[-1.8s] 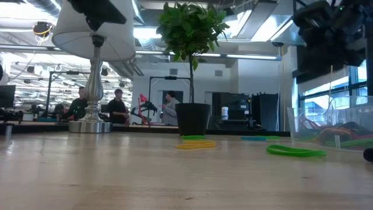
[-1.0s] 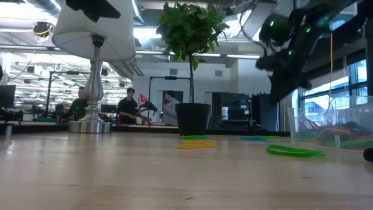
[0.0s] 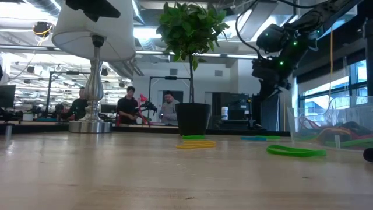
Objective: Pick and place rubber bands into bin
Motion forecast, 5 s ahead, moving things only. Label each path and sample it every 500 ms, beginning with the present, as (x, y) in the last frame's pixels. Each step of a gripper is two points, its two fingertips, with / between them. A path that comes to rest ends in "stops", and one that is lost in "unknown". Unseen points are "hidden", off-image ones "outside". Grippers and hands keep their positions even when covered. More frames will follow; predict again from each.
green rubber band: (268, 138) (268, 138) (268, 138) (272, 136) (292, 125) (312, 114) (326, 111) (321, 131) (318, 131) (316, 134) (315, 136)
robot's left gripper: (120, 15)/(119, 15) (120, 15)/(119, 15) (120, 15)/(119, 15) (120, 15)/(119, 15) (120, 15)/(119, 15) (120, 15)/(120, 15) (119, 14)/(119, 14) (120, 14)/(119, 14) (120, 14)/(120, 14) (120, 14)/(120, 13) outside
robot's right gripper: (256, 103)/(257, 103) (257, 100)/(259, 100) (261, 123)/(267, 123) (269, 141)/(272, 140) (285, 111)/(285, 111) (323, 78)/(323, 78) (332, 106)/(332, 106) (328, 125)/(331, 125) (316, 100)/(326, 104) (320, 96)/(330, 101) (317, 96)/(327, 101)

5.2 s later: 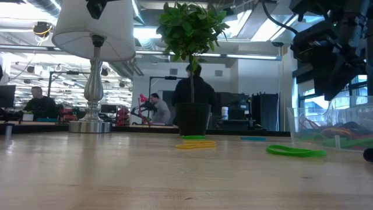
yellow rubber band: (196, 145) (196, 145) (196, 145) (196, 145) (196, 145) (196, 145) (196, 145) (196, 145) (194, 143) (188, 132) (185, 111)
robot's left gripper: outside outside outside outside outside outside (232, 28)/(233, 28) (205, 111)/(211, 109) (184, 144)/(189, 146) (178, 145)/(178, 145) (178, 84)/(178, 84)
robot's right gripper: (316, 97)/(326, 101) (316, 97)/(325, 101) (316, 97)/(325, 101) (314, 96)/(322, 101) (316, 97)/(321, 100) (345, 84)/(347, 89) (358, 63)/(357, 66) (359, 58)/(359, 60) (359, 58)/(359, 60) (334, 50)/(333, 52) (289, 19)/(288, 22)

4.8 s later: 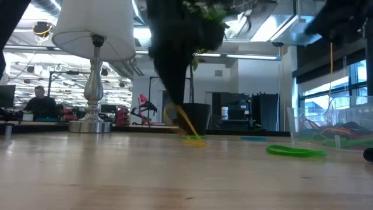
yellow rubber band: (184, 126) (189, 83) (198, 41) (207, 83) (218, 139) (218, 139) (218, 139) (218, 139) (218, 139) (239, 132) (274, 119)
robot's left gripper: (178, 111)/(178, 111) (189, 43)/(189, 43) (203, 21)/(203, 21) (215, 23)/(215, 23) (222, 16)/(222, 16) (194, 39)/(194, 39) (155, 48)/(155, 48) (141, 41)/(141, 40) (139, 43)/(139, 43) stops
robot's right gripper: (307, 32)/(307, 34) (262, 25)/(260, 32) (211, 19)/(214, 31) (207, 21)/(211, 34) (212, 41)/(213, 43) (220, 59)/(220, 59) (211, 78)/(212, 78) (224, 126)/(224, 125) (224, 144)/(222, 142) (229, 144)/(229, 144) (268, 92)/(268, 92)

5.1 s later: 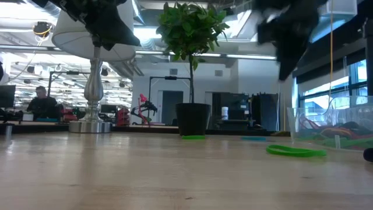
yellow rubber band: (282, 117) (311, 114) (341, 112) (346, 124) (343, 132) (341, 133) stops
robot's left gripper: (139, 43)/(139, 43) (139, 43)/(139, 43) (139, 43)/(139, 43) (139, 43)/(139, 43) (139, 43)/(139, 43) (139, 42)/(139, 42) (123, 34)/(123, 34) (114, 43)/(114, 42) (109, 42)/(109, 42) (100, 51)/(100, 50) (99, 54)/(99, 54)
robot's right gripper: (279, 83)/(279, 83) (318, 47)/(318, 47) (341, 65)/(341, 65) (354, 88)/(354, 88) outside outside (318, 57)/(319, 57) (292, 99)/(292, 99) (280, 119)/(279, 119) (274, 140)/(274, 139) (279, 147)/(278, 147)

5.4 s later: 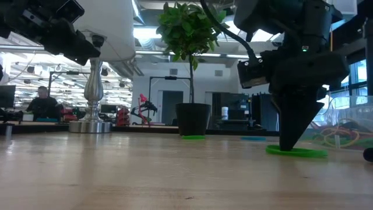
green rubber band: (296, 152) (278, 109) (320, 70) (346, 104) (347, 124) (343, 127) stops
green rubber band: (194, 137) (194, 137) (194, 137) (194, 137) (194, 137) (194, 137) (194, 137) (194, 137) (194, 137) (194, 136) (197, 117)
robot's left gripper: (99, 54)/(99, 54) (99, 54)/(99, 54) (101, 49)/(101, 49) (106, 46)/(106, 46) (105, 44)/(105, 44) (107, 38)/(107, 38) (122, 23)/(122, 23) (181, 61)/(181, 61) (190, 123)/(193, 123) (184, 144)/(187, 145) (199, 103)/(199, 103)
robot's right gripper: (287, 162)/(286, 161) (274, 100)/(274, 100) (314, 66)/(314, 66) (339, 108)/(339, 108) (336, 112)/(338, 111) (331, 90)/(333, 90) (279, 66)/(281, 70) (286, 70)/(287, 74) (286, 71)/(287, 74) (287, 71)/(287, 74) (271, 63)/(273, 68)

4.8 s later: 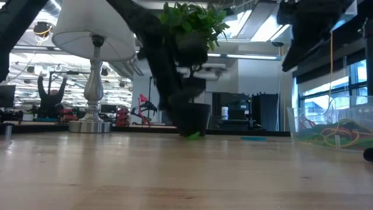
green rubber band: (194, 136) (203, 89) (208, 70) (212, 68) (228, 70) (272, 83) (344, 106) (342, 114) (341, 122) (339, 128) (339, 128)
robot's left gripper: (187, 137)/(187, 137) (200, 65)/(200, 65) (203, 57)/(203, 57) (208, 51)/(208, 51) (207, 53)/(208, 51) (196, 47)/(198, 42) (195, 49)/(197, 45) (196, 48)/(199, 44) (194, 50)/(195, 47) (185, 45)/(186, 42) (140, 41)/(139, 35)
robot's right gripper: (283, 68)/(283, 72) (249, 51)/(250, 58) (214, 54)/(216, 59) (198, 64)/(201, 67) (200, 67)/(201, 68) (267, 78)/(267, 78) (330, 105)/(330, 105) (340, 119)/(343, 119) (321, 95)/(325, 97) (254, 54)/(255, 58) (240, 100)/(245, 103)

